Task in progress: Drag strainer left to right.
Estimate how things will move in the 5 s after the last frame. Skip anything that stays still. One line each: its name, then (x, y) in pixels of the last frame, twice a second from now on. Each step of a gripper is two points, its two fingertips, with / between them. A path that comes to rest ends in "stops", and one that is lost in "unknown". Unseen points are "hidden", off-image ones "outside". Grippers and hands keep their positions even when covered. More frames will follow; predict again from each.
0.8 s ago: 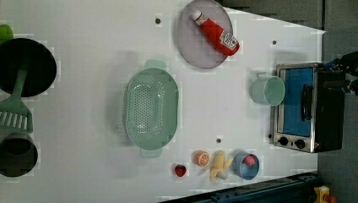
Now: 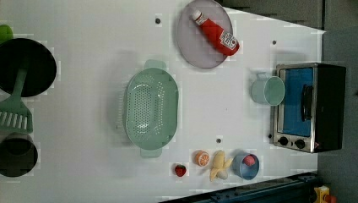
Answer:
green oval strainer: (151, 109) (151, 109) (151, 109) (151, 109) (151, 109) (153, 108) (155, 108) (174, 110) (196, 107) (215, 105) (230, 107)
black robot gripper: outside outside (151, 102)/(159, 133) (149, 101)/(155, 131) (145, 98)/(147, 126) (150, 97)/(152, 124) (157, 95)/(159, 122) (175, 97)/(178, 122) (199, 93)/(201, 117) (218, 92)/(220, 115) (231, 95)/(234, 117)

